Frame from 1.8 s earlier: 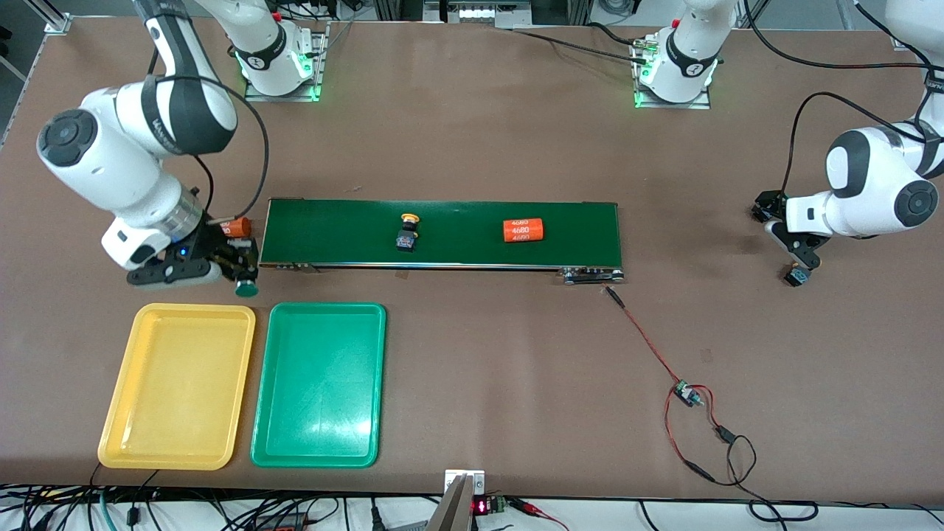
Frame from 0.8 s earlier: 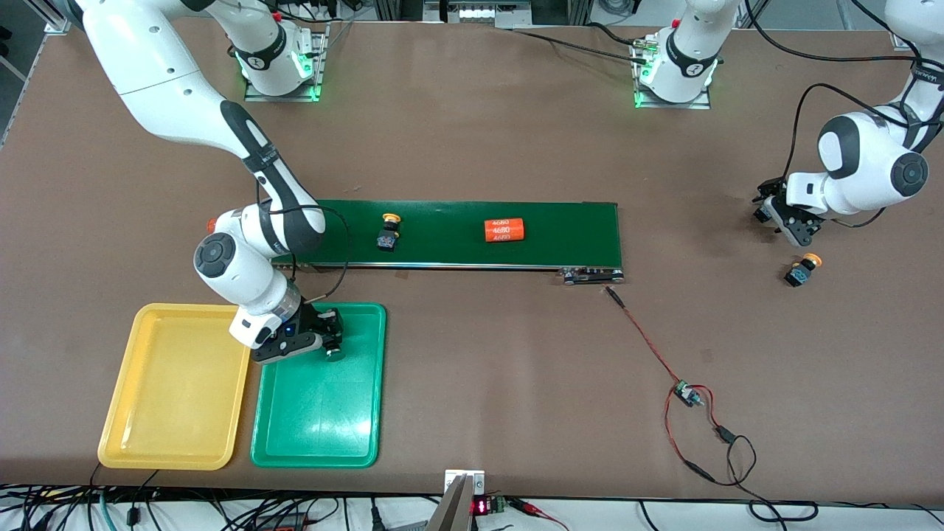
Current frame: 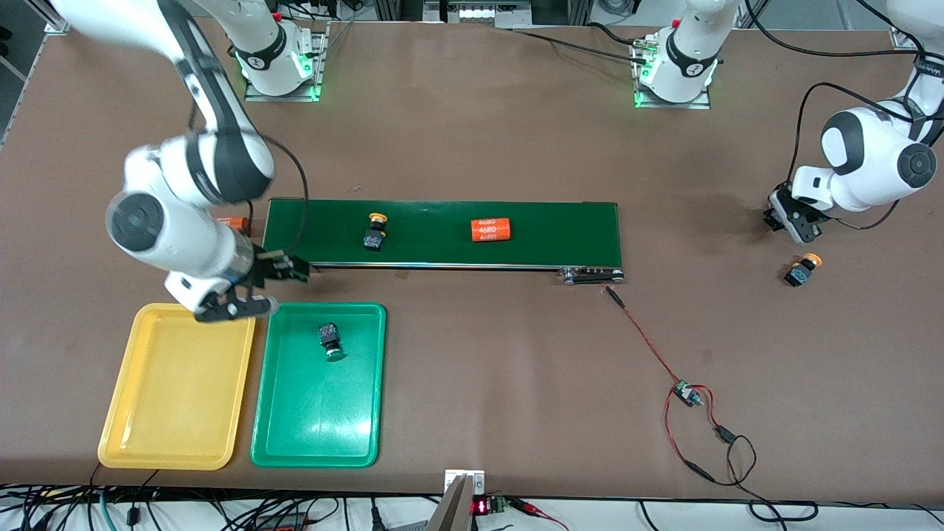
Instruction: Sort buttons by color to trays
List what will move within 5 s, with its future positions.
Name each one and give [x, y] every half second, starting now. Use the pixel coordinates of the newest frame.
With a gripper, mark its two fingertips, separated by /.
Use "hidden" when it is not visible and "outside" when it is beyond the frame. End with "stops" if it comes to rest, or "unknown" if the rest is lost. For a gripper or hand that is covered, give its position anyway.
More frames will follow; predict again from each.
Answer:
yellow-capped push button: [375, 232] [366, 232] [358, 232] [351, 232] [342, 232] [334, 232] [326, 232] [317, 232] [314, 232] [302, 235] [238, 246]
orange cylinder: [490, 230] [481, 230] [473, 230] [464, 229] [456, 229] [447, 229] [440, 229] [432, 229] [423, 229] [415, 229] [406, 229]
green-capped push button: [773, 218] hidden hidden hidden hidden hidden hidden hidden [574, 239] [567, 239] [558, 239]
robot's left gripper: [767, 214]/[776, 228] [721, 230]/[731, 245] [669, 236]/[680, 251] [590, 223]/[606, 234] [576, 237]/[592, 245] [575, 245]/[591, 253] [576, 249]/[593, 257] [570, 247]/[599, 262] [621, 251]/[663, 265] [718, 265]/[758, 267] [765, 255]/[803, 266]
robot's right gripper: [263, 279]/[303, 274] [240, 226]/[280, 226] [260, 211]/[297, 217] [282, 210]/[318, 215] [305, 214]/[340, 217] [308, 222]/[342, 224] [302, 229]/[337, 231] [297, 236]/[330, 238] [304, 241]/[321, 242] [296, 245]/[313, 246] [226, 261]/[246, 260]

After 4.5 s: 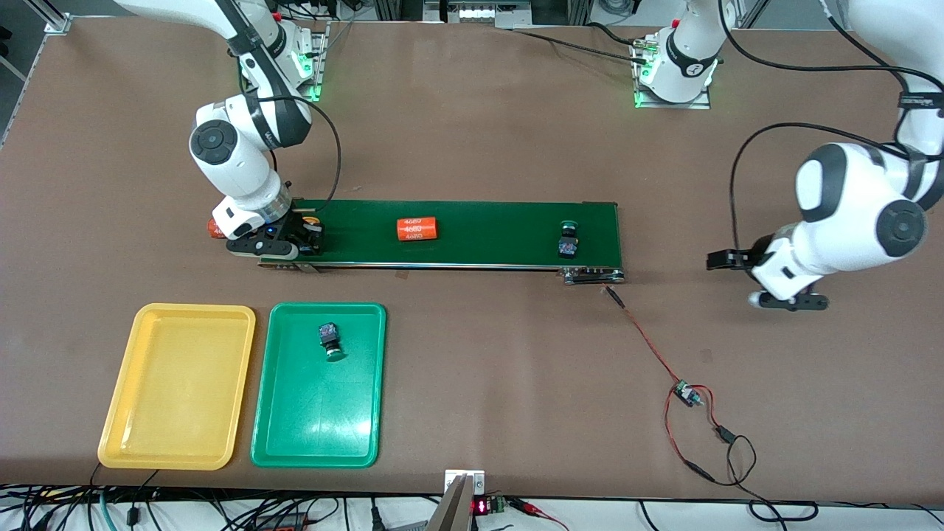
yellow-capped push button: [308, 235] [245, 240] [170, 311] [180, 330] [187, 338] stops
orange cylinder: [416, 229] [407, 229] [397, 229] [388, 229] [378, 229] [370, 229] [360, 228] [350, 227] [342, 227] [333, 227] [325, 227]
green-capped push button: [568, 239] [559, 239] [549, 239] [540, 239] [530, 239] [520, 239] [510, 239] [501, 239] [492, 239] [483, 239] [475, 238]
yellow-capped push button: hidden [802, 270] [802, 270] [802, 270] [802, 270] [800, 268] hidden hidden [630, 227] [599, 225] [590, 231]
robot's left gripper: [712, 265]/[752, 267] [761, 256]/[799, 266] [784, 247]/[817, 266] [786, 257]/[815, 283] [786, 262]/[809, 285] [790, 265]/[802, 278] [750, 264]/[764, 276] [666, 247]/[682, 256] [620, 233]/[637, 238] [596, 236]/[613, 240] [587, 239]/[604, 242]
robot's right gripper: [298, 244]/[314, 246] [236, 257]/[257, 256] [158, 322]/[178, 317] [173, 342]/[192, 337] [163, 343]/[201, 333] [173, 313]/[214, 308] [194, 261]/[238, 263] [212, 230]/[256, 233] [248, 211]/[288, 217] [312, 192]/[351, 199] [299, 193]/[342, 197]

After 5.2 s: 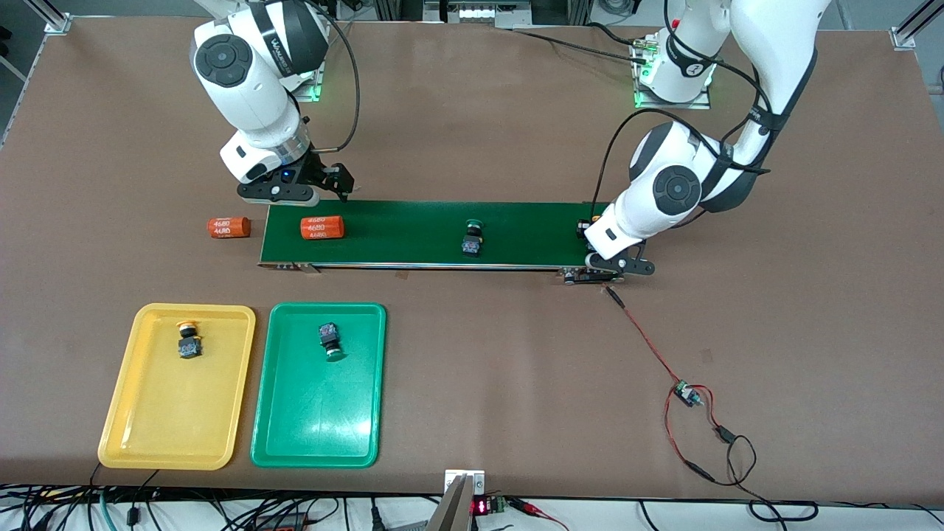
orange cylinder: [322, 227] [312, 227] [303, 227] [293, 227] [286, 227] [277, 226] [268, 226] [257, 226] [253, 230] [249, 235] hidden
green-capped push button: [472, 237] [463, 237] [453, 237] [443, 237] [436, 237] [427, 237] [419, 237] [409, 236] [404, 237] [394, 241] [333, 275]
yellow-capped push button: [587, 233] [585, 234] [582, 235] [575, 235] [567, 235] [557, 235] [549, 235] [540, 235] [531, 235] [523, 235] [513, 235]
robot's left gripper: [585, 239]/[602, 242] [579, 241]/[603, 245] [588, 251]/[632, 258] [699, 258]/[750, 255] [799, 225]/[855, 215] [841, 212]/[900, 206] [835, 211]/[895, 206] [833, 217]/[892, 212] [834, 217]/[893, 213] [827, 218]/[888, 214] [829, 209]/[890, 205]
robot's right gripper: [299, 193]/[342, 196] [311, 191]/[355, 192] [342, 193]/[384, 196] [364, 204]/[404, 207] [369, 216]/[409, 222] [380, 212]/[420, 217] [386, 214]/[425, 219] [383, 225]/[422, 229] [388, 234]/[410, 237] [382, 244]/[399, 247] [314, 282]/[333, 284]

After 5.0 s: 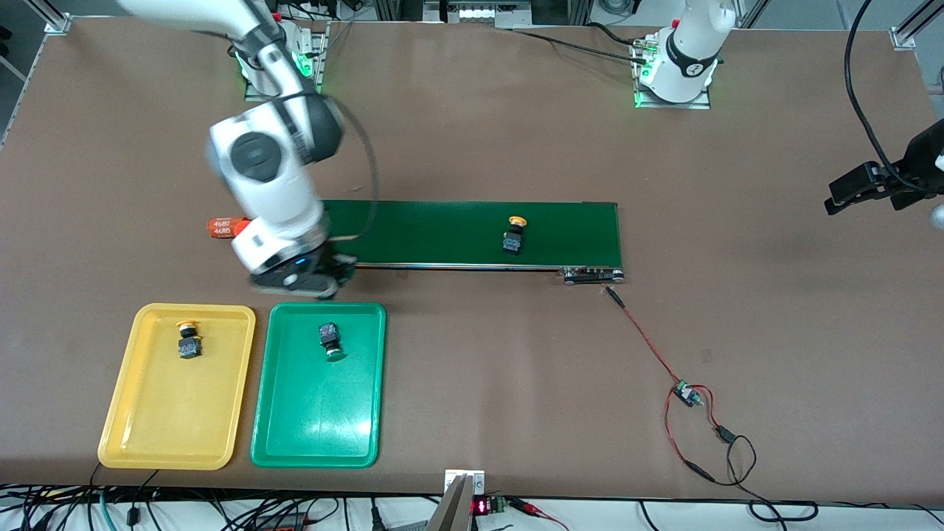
green-capped push button: [338, 271] [273, 323] [292, 355] [295, 364] stops
yellow-capped push button: [513, 235] [506, 235] [498, 235] [489, 235] [479, 234] [471, 233] [462, 233] [451, 233] [442, 233] [433, 233] [425, 233]
robot's left gripper: [829, 209]/[890, 205] [824, 207]/[884, 204] [825, 202]/[885, 198] [824, 202]/[885, 199] [827, 197]/[888, 194] [827, 190]/[888, 186] stops
robot's right gripper: [324, 277]/[343, 279] [267, 324]/[285, 320] [288, 356]/[304, 351] [282, 363]/[308, 354] [272, 350]/[310, 337] [235, 288]/[282, 281] [219, 233]/[269, 232] [251, 209]/[297, 213] [293, 196]/[336, 202] [310, 196]/[350, 203] [322, 203]/[362, 212]

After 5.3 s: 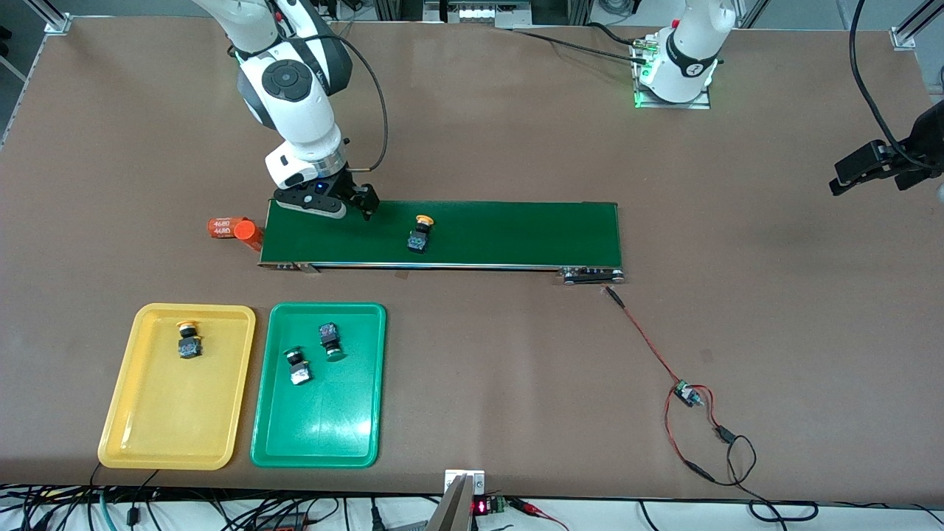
yellow-capped push button: [420, 233] [412, 233] [403, 233] [393, 233] [384, 233] [376, 233] [375, 234] [351, 248] [264, 274] [175, 301] [194, 323]
robot's right gripper: [326, 205]/[365, 214] [338, 204]/[377, 211] [347, 207]/[386, 215] [355, 217]/[393, 224] [347, 225]/[385, 232] [345, 228]/[383, 236] [351, 240]/[382, 246] [336, 253]/[354, 257] [215, 275]/[237, 274] [168, 316]/[188, 311] [188, 336]/[206, 331]

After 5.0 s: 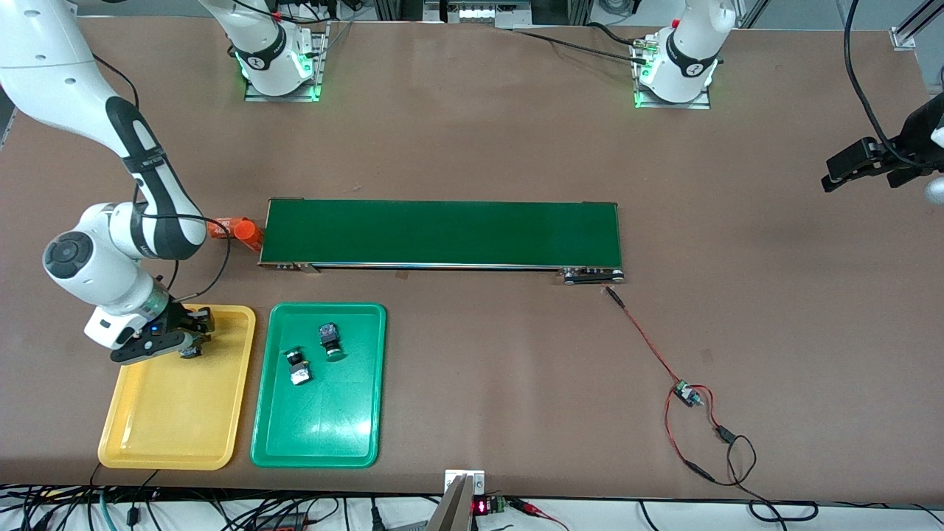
yellow-capped push button: [196, 324] [215, 329] stops
robot's right gripper: [190, 336]/[208, 331] [211, 337]/[229, 332] [202, 338]/[237, 329] [180, 319]/[218, 312] [151, 275]/[196, 270] [122, 226]/[176, 226] [68, 184]/[128, 188] [55, 175]/[116, 180] [59, 173]/[120, 179] [60, 171]/[120, 176] [78, 182]/[137, 183]

